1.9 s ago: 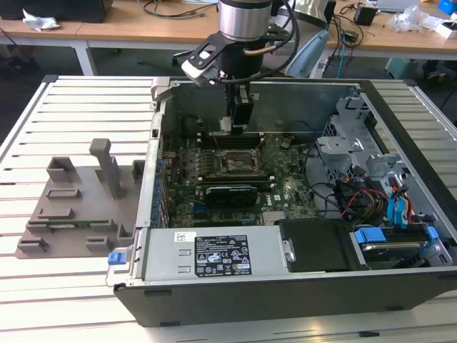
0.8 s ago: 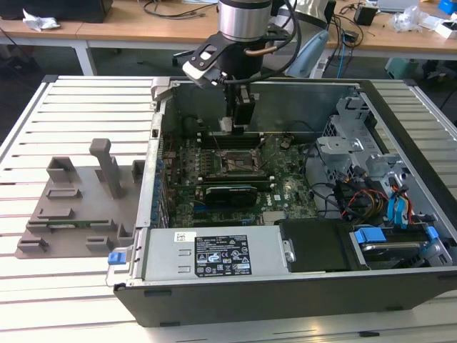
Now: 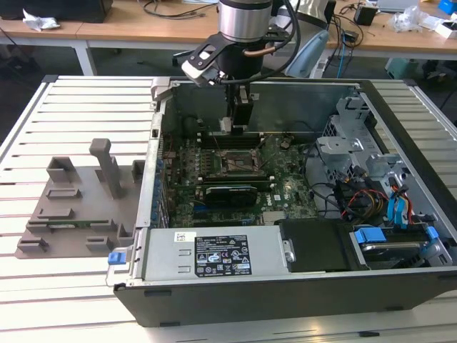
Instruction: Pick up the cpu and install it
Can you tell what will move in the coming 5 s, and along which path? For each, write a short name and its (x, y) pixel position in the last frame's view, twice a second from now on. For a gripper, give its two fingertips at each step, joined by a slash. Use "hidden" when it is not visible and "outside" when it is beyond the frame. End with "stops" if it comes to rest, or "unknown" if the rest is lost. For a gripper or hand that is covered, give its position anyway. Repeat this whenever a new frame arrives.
silver square CPU: (230, 124) (230, 125) (230, 126) (230, 128) (230, 129) (230, 130) (230, 131) (230, 132) stops
gripper: (236, 135)/(232, 120) (236, 135)/(232, 121) (236, 137)/(232, 122) (236, 137)/(232, 123) (236, 139)/(233, 124) (236, 140)/(233, 125) (236, 140)/(233, 126) (236, 141)/(233, 127) (236, 142)/(232, 127) stops

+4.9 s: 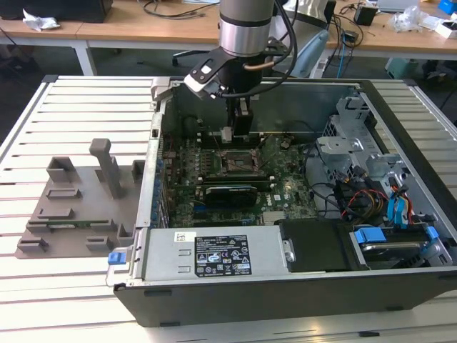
silver square CPU: (231, 134) (232, 138) (234, 142) (236, 146) (236, 149) (237, 154) (237, 157) stops
gripper: (236, 144)/(233, 130) (238, 149)/(235, 134) (240, 152)/(237, 138) (241, 155)/(238, 141) (241, 159)/(238, 145) (241, 164)/(238, 149) (242, 168)/(239, 154) stops

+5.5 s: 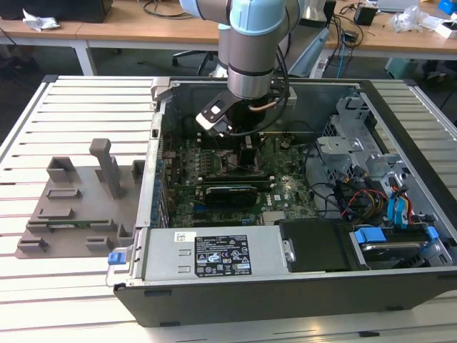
gripper: (242, 171)/(238, 154) (240, 170)/(237, 154) (240, 170)/(237, 154) (240, 168)/(237, 152) (240, 167)/(237, 150) (239, 161)/(238, 157) (239, 162)/(238, 161) (241, 162)/(241, 162) (244, 161)/(244, 160) (245, 155)/(245, 154) (246, 148)/(246, 147)

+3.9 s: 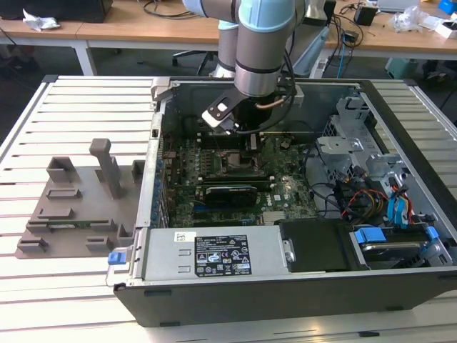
gripper: (244, 162)/(244, 162) (245, 156)/(245, 156) (246, 149)/(246, 149) (248, 139)/(247, 139) (248, 134)/(248, 133) (248, 133)/(248, 133) (248, 133)/(248, 133) (254, 133)/(254, 133) (260, 133)/(260, 133) (267, 133)/(266, 133) (272, 133)/(272, 133)

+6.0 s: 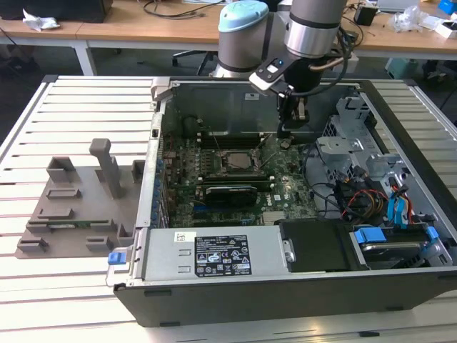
metal CPU socket retention plate: (261, 145) (261, 145) (261, 145) (260, 145) (259, 145) (258, 145) (256, 145) (247, 153) (240, 161) stops
gripper: (283, 138)/(282, 138) (283, 141)/(282, 141) (281, 144)/(281, 143) (279, 144)/(279, 143) (275, 144)/(275, 143) (274, 144)/(274, 143) (268, 144)/(268, 144) (263, 144)/(263, 144) (260, 144)/(260, 144) (256, 144)/(256, 144) (252, 145)/(252, 144)

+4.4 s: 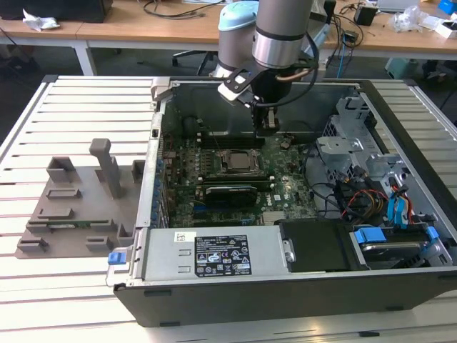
gripper: (257, 144)/(257, 144) (253, 145)/(253, 144) (251, 145)/(250, 145) (249, 146)/(249, 145) (246, 147)/(246, 147) (243, 148)/(243, 148) (240, 149)/(240, 149) (237, 152)/(237, 152) (233, 157)/(233, 157) (230, 160)/(230, 160) (230, 160)/(230, 160)

